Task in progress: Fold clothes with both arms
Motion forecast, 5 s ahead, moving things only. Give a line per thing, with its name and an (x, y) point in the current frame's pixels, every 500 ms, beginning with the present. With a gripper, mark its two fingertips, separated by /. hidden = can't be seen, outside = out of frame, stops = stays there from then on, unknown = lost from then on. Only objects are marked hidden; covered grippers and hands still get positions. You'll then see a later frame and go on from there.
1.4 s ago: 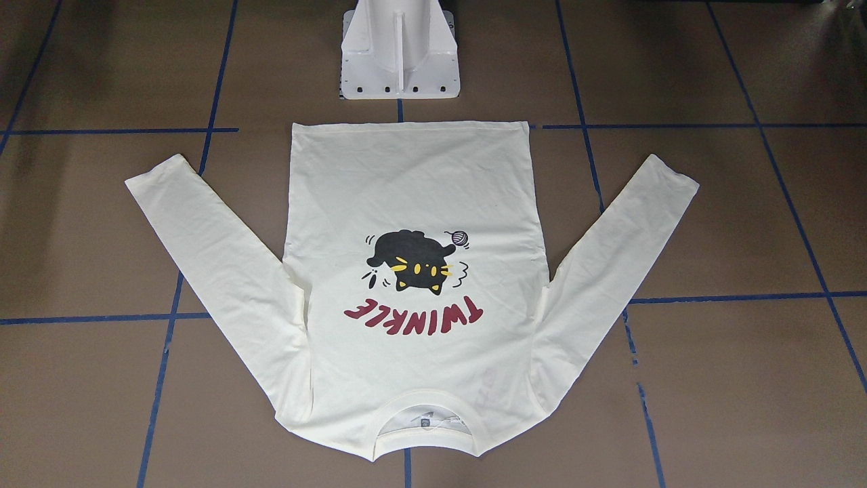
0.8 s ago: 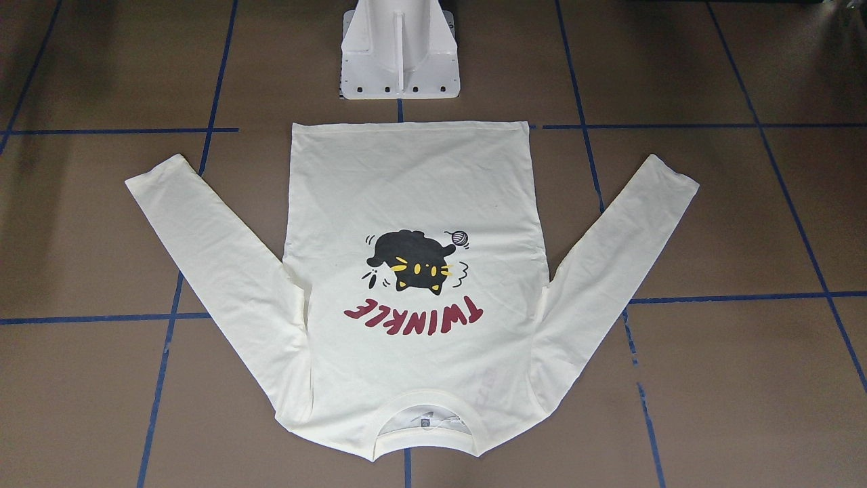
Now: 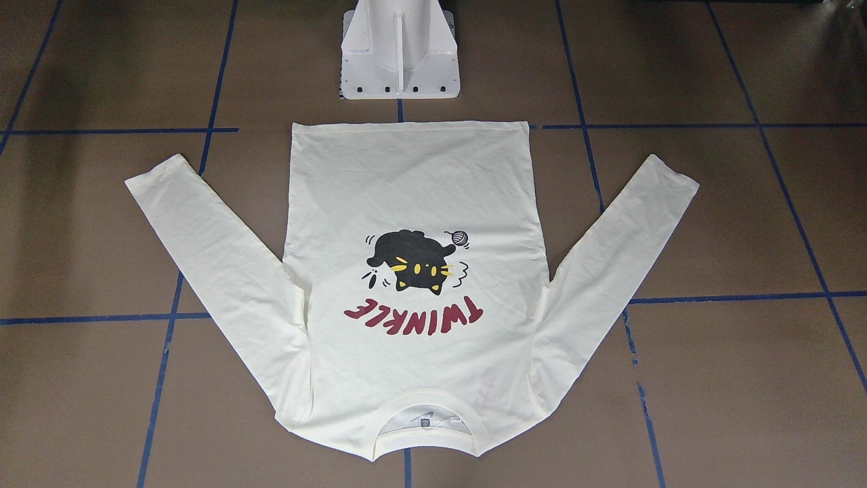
robot's right gripper: outside outside (62, 212)/(12, 222) (126, 201)/(96, 202) (143, 189)/(118, 189) (141, 182)/(118, 182) (144, 181)/(124, 181) (144, 182)/(125, 182) (142, 183)/(128, 182) (137, 183)/(137, 183) (130, 179)/(129, 179)

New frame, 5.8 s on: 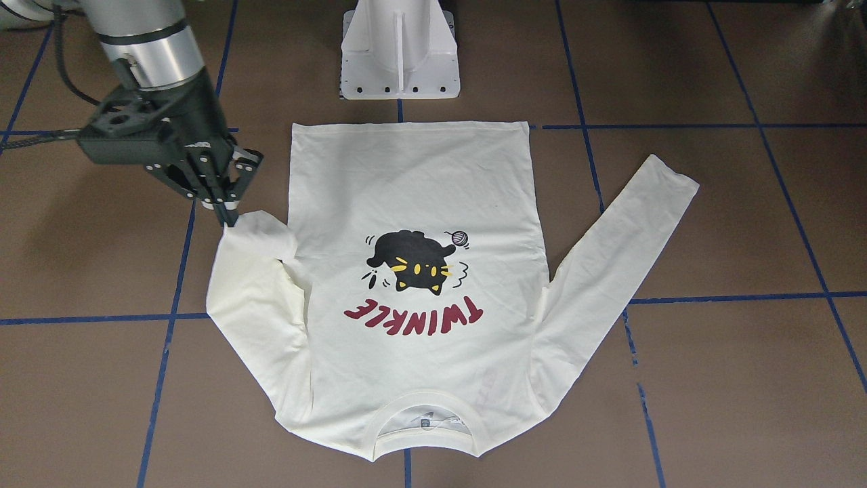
robot's left gripper: outside outside outside outside outside outside outside (815, 216)/(760, 188) (722, 193)/(676, 172) (685, 174)/(645, 155) (676, 169)/(641, 151)
robot's right gripper: (235, 224)/(234, 224) (380, 266)/(379, 266) (485, 293)/(485, 293) (526, 293)/(524, 293) (560, 292)/(528, 290) (551, 318)/(482, 312) (406, 336)/(332, 335) (214, 332)/(137, 345) (72, 290)/outside (35, 263)/outside (32, 260)/outside

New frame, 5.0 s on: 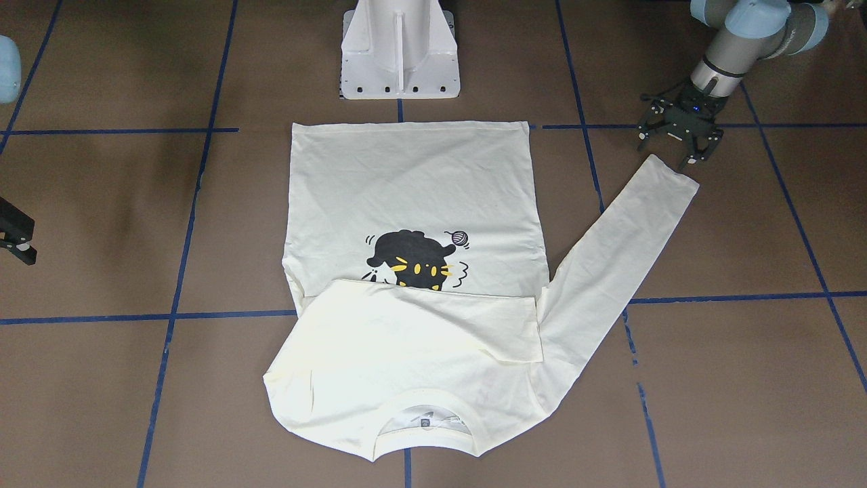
cream long-sleeve shirt with cat print: (444, 291) (444, 291) (444, 292) (444, 292) (443, 292) (441, 294) (434, 295) (421, 293) stops
robot's left gripper: (676, 169)/(641, 151) (675, 170)/(646, 155) (674, 170)/(646, 156) (665, 169)/(653, 164) (666, 178)/(665, 178) (686, 220)/(685, 220) (634, 277)/(633, 277) (494, 325)/(493, 325) (358, 301)/(358, 301) (315, 281)/(313, 280) (319, 288)/(273, 269)
robot's right gripper: (32, 260)/outside (32, 260)/outside (31, 260)/outside (31, 260)/outside (31, 260)/outside (30, 260)/outside (29, 261)/outside (16, 262)/outside outside outside outside

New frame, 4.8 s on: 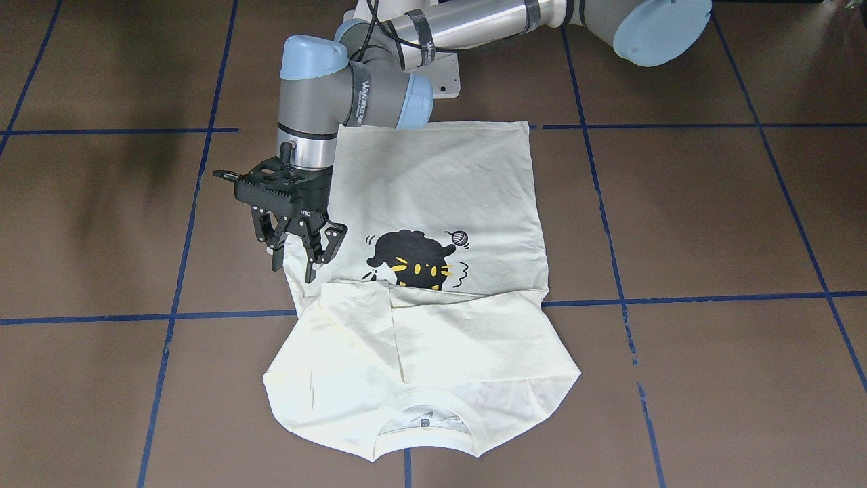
robot's left gripper: (308, 282)/(277, 270) (373, 308)/(320, 283) (507, 331)/(452, 303) (644, 344)/(583, 314) (692, 342)/(632, 309) stops
robot's right gripper: outside (44, 263)/outside (178, 268)/(111, 296) (296, 264)/(238, 284) (370, 285)/(325, 296) (388, 294)/(354, 301) (397, 298)/(367, 303) (394, 297)/(367, 302) (388, 297)/(364, 302) (373, 306)/(372, 307) (343, 339)/(343, 339)

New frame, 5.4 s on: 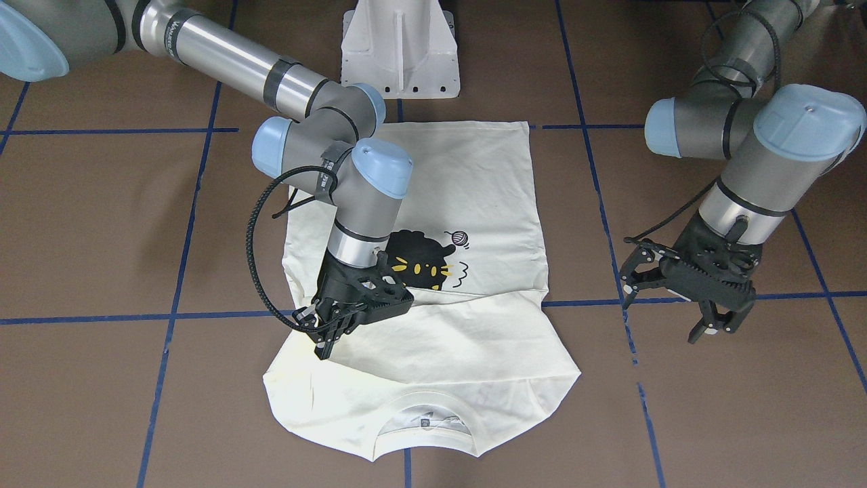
robot's left gripper: (687, 339)/(627, 307) (687, 338)/(627, 307) (669, 315)/(610, 288) (598, 218)/(547, 200) (548, 160)/(505, 149) (540, 133)/(511, 130) (535, 129)/(514, 129) (532, 129)/(513, 129) (527, 129)/(511, 129) (518, 129)/(517, 129) (512, 124)/(511, 124)
robot's right gripper: (315, 361)/(313, 361) (329, 360)/(300, 369) (361, 321)/(305, 334) (330, 218)/(280, 223) (327, 142)/(286, 143) (316, 125)/(280, 127) (315, 126)/(279, 128) (315, 128)/(278, 130) (315, 128)/(279, 130) (315, 129)/(279, 130) (308, 136)/(279, 132)

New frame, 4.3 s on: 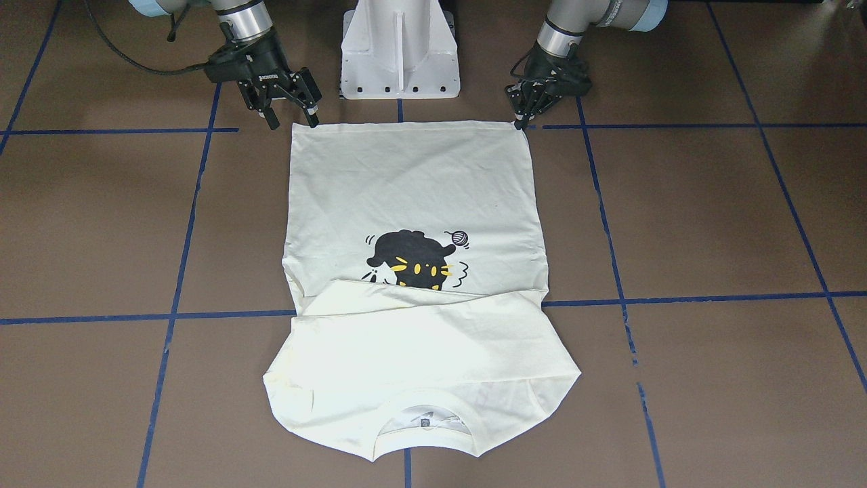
cream long-sleeve shirt with cat print: (417, 291) (417, 291) (417, 291) (417, 286) (415, 260) (414, 234) (417, 233) (422, 241) (426, 249) (428, 257) (429, 260)
robot's left gripper: (518, 129)/(517, 129) (515, 126)/(514, 126) (510, 123)/(509, 123) (510, 123)/(509, 123) (506, 120)/(506, 120) (498, 50)/(497, 49) outside (541, 80)/(539, 80) (568, 174)/(567, 174) (568, 257)/(566, 257) (570, 281)/(569, 280)
robot's right gripper: (315, 128)/(279, 130) (312, 133)/(279, 132) (307, 133)/(283, 129) (306, 129)/(292, 127) (300, 125)/(299, 125) (283, 65)/(282, 65) (272, 35)/(271, 35) (269, 119)/(268, 119) (278, 233)/(277, 233) (300, 304)/(299, 303) (299, 312)/(298, 312)

